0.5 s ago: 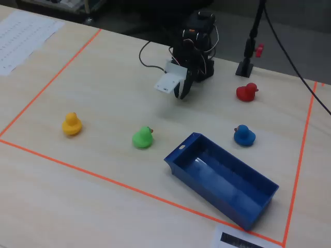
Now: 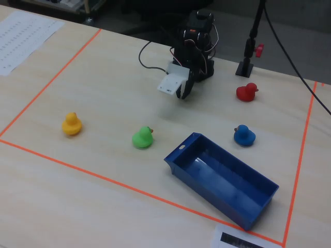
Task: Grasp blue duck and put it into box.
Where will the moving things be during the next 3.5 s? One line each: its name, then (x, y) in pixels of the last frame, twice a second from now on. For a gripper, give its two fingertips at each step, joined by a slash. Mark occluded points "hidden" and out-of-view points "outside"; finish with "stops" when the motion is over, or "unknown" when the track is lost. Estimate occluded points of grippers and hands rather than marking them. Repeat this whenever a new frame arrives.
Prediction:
blue rubber duck: (244, 136) (244, 136) (244, 136) (244, 136) (233, 129) (223, 145) (212, 161) (205, 171)
black robot gripper: (179, 98)/(183, 99) (203, 112)/(218, 114) (225, 127)/(250, 130) (234, 136)/(257, 138) (227, 129)/(236, 132) (223, 116)/(230, 118) (219, 104)/(225, 104) (216, 96)/(222, 95)

